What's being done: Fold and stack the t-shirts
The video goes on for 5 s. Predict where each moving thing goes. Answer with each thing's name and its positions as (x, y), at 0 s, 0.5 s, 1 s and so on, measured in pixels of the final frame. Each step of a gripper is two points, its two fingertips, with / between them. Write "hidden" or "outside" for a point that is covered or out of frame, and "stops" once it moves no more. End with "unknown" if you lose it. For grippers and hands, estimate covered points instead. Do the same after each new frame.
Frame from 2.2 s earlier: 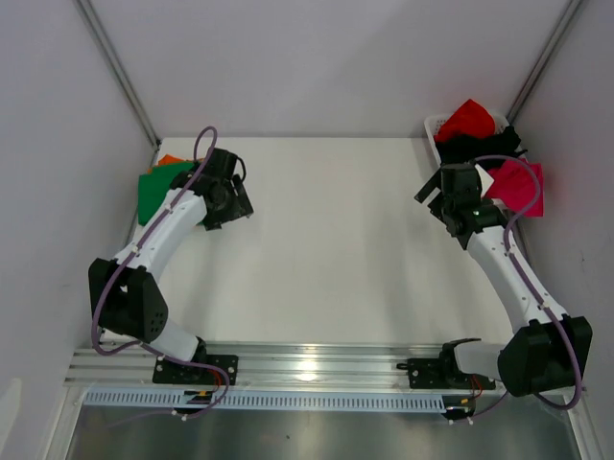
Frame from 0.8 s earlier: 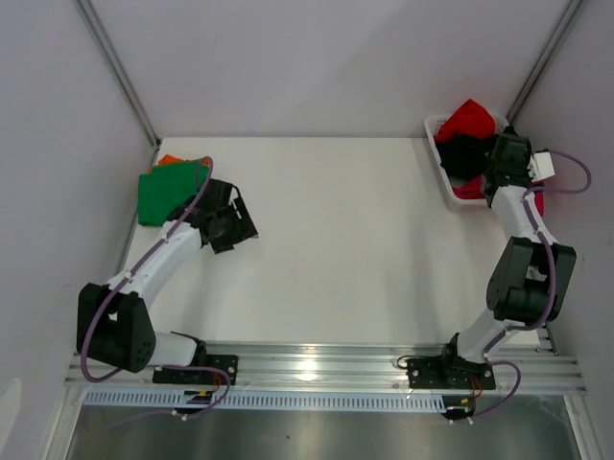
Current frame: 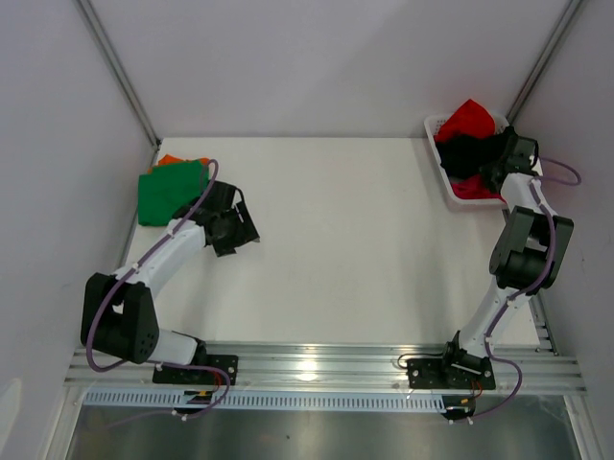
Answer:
crimson t-shirt: (499, 187) (498, 184) (478, 170) (411, 150) (354, 169) (338, 224) (341, 263) (334, 264) (299, 258) (281, 265) (305, 280)
robot's left gripper: (236, 250)/(257, 240) (237, 250)/(258, 240) (244, 255)/(264, 245) (250, 261)/(270, 253) (255, 256)/(275, 249) stops
robot's right gripper: (483, 177)/(483, 177) (478, 170)/(478, 170) (457, 132)/(457, 132) (423, 65)/(423, 65) (395, 54)/(395, 54) (342, 110)/(342, 110) (367, 188)/(367, 188) (327, 190)/(327, 190) (270, 166)/(270, 166) (281, 155)/(281, 155) (356, 213)/(356, 213)

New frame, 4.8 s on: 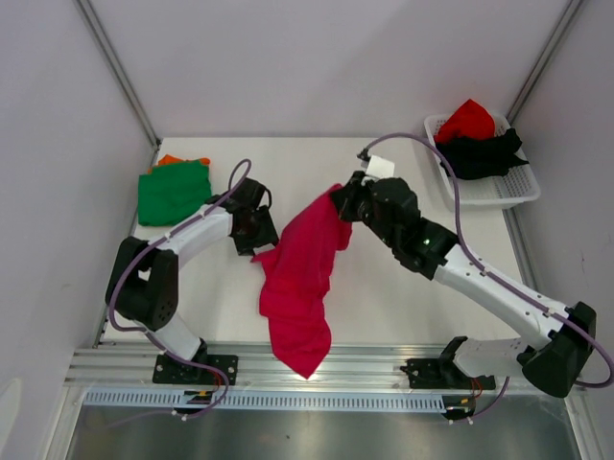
crimson t-shirt: (303, 278) (310, 285) (316, 285) (321, 283) (321, 283) (321, 283) (322, 282) (325, 281) (321, 265) (310, 223) (297, 159)
robot's left gripper: (256, 253)/(275, 246) (256, 254)/(275, 246) (251, 255)/(271, 248) (243, 241)/(264, 233) (196, 211)/(218, 195) (200, 221)/(222, 205) (198, 221)/(220, 205) (203, 225)/(224, 210) (206, 227)/(228, 212) (213, 229)/(234, 215) (219, 231)/(240, 218)
robot's right gripper: (332, 192)/(332, 192) (368, 221)/(373, 222) (363, 225)/(387, 228) (310, 241)/(331, 235) (259, 236)/(278, 224) (267, 253)/(282, 241) (282, 241)/(282, 241) (291, 238)/(291, 238) (302, 204)/(302, 204) (302, 136)/(302, 136) (312, 93)/(312, 93)

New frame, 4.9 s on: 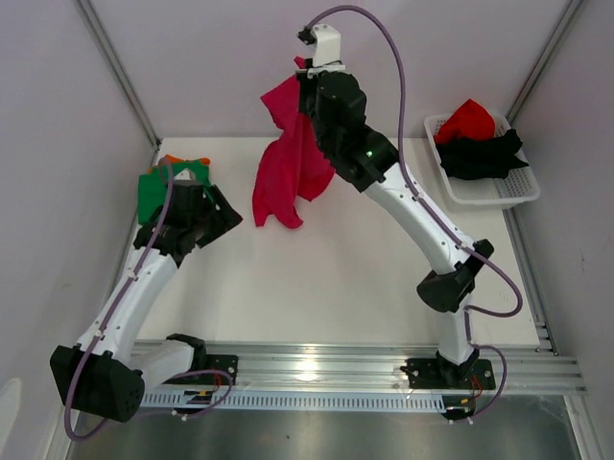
crimson t-shirt: (294, 153) (306, 177) (323, 205) (323, 215) (328, 221) (330, 222) (339, 225) (351, 233) (362, 240) (368, 244) (368, 244)
robot's left gripper: (219, 231)/(239, 218) (222, 232)/(243, 219) (225, 237)/(246, 224) (244, 256)/(264, 246) (248, 255)/(269, 245) (246, 254)/(266, 245) (247, 254)/(267, 245) stops
robot's right gripper: (308, 75)/(308, 75) (336, 122)/(336, 122) (381, 167)/(381, 167) (398, 230)/(398, 230) (387, 275)/(387, 275) (386, 260)/(386, 260) (441, 246)/(441, 246) (448, 227)/(464, 249) (385, 235)/(408, 248) (364, 241)/(384, 243) (381, 249)/(399, 245)

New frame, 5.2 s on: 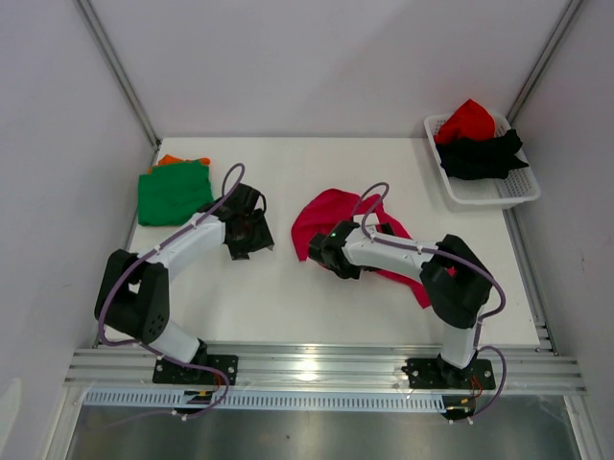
robot's right gripper: (389, 256)/(408, 251) (396, 281)/(415, 272) (394, 277)/(412, 270) (398, 268)/(415, 262) (395, 272)/(412, 266) (399, 272)/(414, 266) (407, 267)/(407, 267) (394, 273)/(404, 269) (396, 274)/(404, 270) (400, 265)/(409, 262) (397, 271)/(406, 268)

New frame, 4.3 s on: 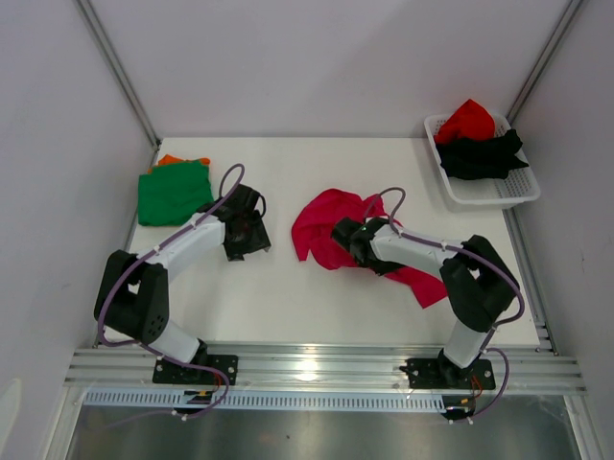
crimson t-shirt: (368, 244) (368, 244) (368, 244) (368, 244) (369, 244) (372, 239) (372, 236) (372, 233) (372, 230) (368, 230) (364, 230)
robot's left gripper: (245, 258)/(265, 250) (245, 258)/(265, 250) (244, 258)/(265, 250) (243, 257)/(264, 249) (243, 256)/(264, 249) (243, 256)/(264, 249) (245, 257)/(265, 249) (282, 260)/(302, 254) (297, 264)/(318, 260) (314, 256)/(314, 256) (286, 233)/(286, 233)
robot's right gripper: (398, 266)/(407, 263) (400, 269)/(408, 265) (396, 272)/(404, 268) (399, 270)/(406, 267) (404, 265)/(404, 265) (442, 203)/(442, 203) (467, 177)/(467, 177) (460, 186)/(460, 186) (459, 187)/(459, 187) (461, 190)/(461, 190) (460, 192)/(460, 192)

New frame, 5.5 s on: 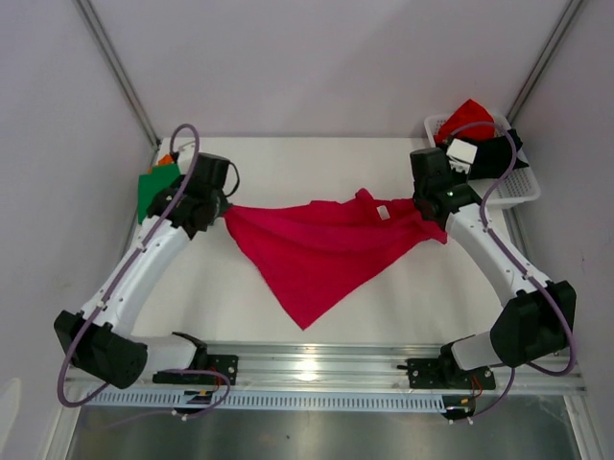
crimson t-shirt: (327, 245) (320, 244) (336, 244) (336, 244) (336, 244) (336, 244) (336, 244) (336, 246) (335, 253) (330, 263) (327, 265)
robot's left gripper: (215, 204)/(215, 204) (185, 209)/(185, 209) (246, 237)/(251, 236) (298, 280)/(303, 279) (316, 312)/(321, 313) (313, 304)/(319, 305) (303, 298)/(309, 298) (306, 299)/(312, 300) (293, 311)/(298, 311) (277, 322)/(283, 321) (267, 325)/(273, 325)
robot's right gripper: (461, 190)/(461, 190) (463, 189)/(463, 189) (461, 191)/(461, 191) (453, 193)/(453, 193) (449, 201)/(449, 201) (449, 202)/(449, 202) (449, 204)/(449, 204) (450, 206)/(450, 206) (452, 205)/(452, 205) (436, 215)/(436, 215) (430, 219)/(440, 230)

